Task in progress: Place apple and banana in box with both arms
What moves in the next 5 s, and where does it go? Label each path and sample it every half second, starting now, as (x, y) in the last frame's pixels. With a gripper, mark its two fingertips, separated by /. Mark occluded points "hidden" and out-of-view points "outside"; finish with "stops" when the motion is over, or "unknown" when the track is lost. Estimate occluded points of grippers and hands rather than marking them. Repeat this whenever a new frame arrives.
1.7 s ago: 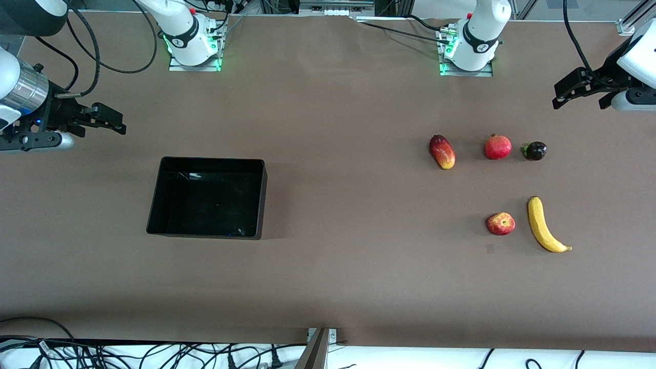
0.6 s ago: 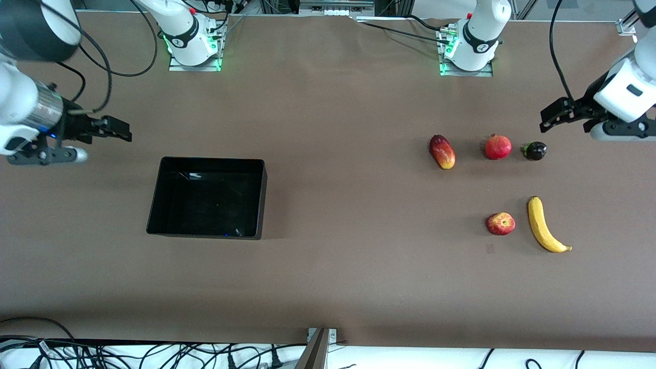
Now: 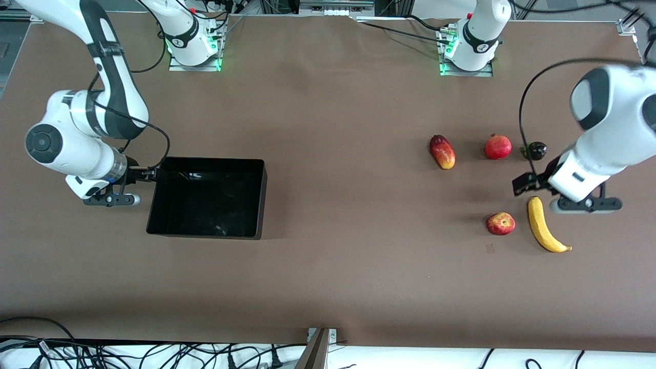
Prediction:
black box: (208, 198) (213, 198) (219, 199) (239, 198) (304, 195) (368, 191) (378, 191) stops
red-yellow apple: (500, 223) (500, 223) (500, 223) (501, 223) (503, 220) (505, 218) (484, 187) (445, 166) (404, 163) hidden hidden
robot's left gripper: (516, 193)/(551, 193) (501, 228)/(531, 226) (490, 236)/(518, 234) (488, 235)/(516, 234) (491, 233)/(511, 232) (493, 228)/(512, 227) (486, 189)/(507, 185) (435, 175)/(455, 169) (383, 173)/(401, 169) (359, 175)/(377, 170) (348, 175)/(365, 170)
robot's right gripper: (135, 180)/(164, 180) (146, 184)/(169, 185) (159, 184)/(162, 184) (188, 191)/(189, 191) (263, 179)/(264, 179) (321, 175)/(322, 175) (325, 176)/(328, 176) (298, 186)/(322, 187) (198, 178)/(232, 181) (108, 129)/(143, 129) (89, 121)/(127, 120)

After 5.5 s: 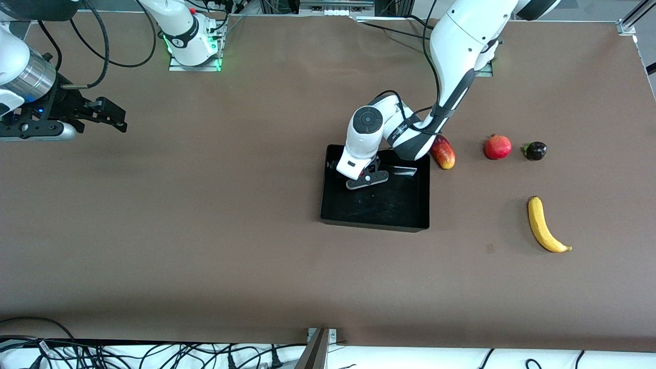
yellow banana: (543, 228) (543, 228) (543, 228) (543, 228) (544, 229) (533, 223) (484, 199) (421, 184) (395, 188) (395, 193) (395, 194)
robot's left gripper: (346, 178)/(364, 173) (354, 178)/(378, 169) (422, 189)/(450, 180) (515, 210)/(546, 210) (528, 220)/(557, 225) (533, 219)/(544, 221) (458, 190)/(469, 189) (398, 171)/(409, 169) (380, 185)/(390, 183) (381, 191)/(390, 189) (381, 191)/(391, 189)

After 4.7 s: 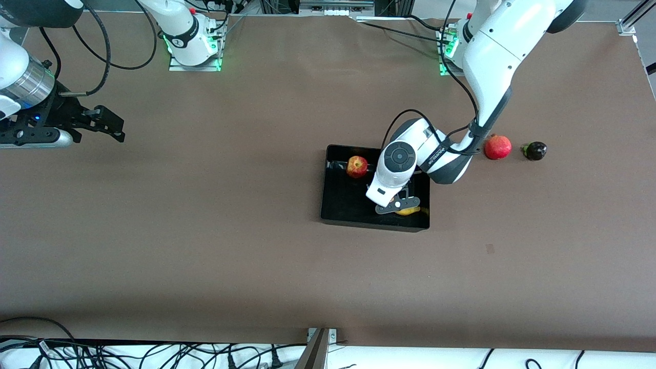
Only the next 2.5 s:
robot's left gripper: (381, 192)/(390, 189) (379, 190)/(396, 186) (388, 185)/(415, 176) (458, 167)/(492, 159) (557, 133)/(599, 132) (570, 125)/(614, 127)

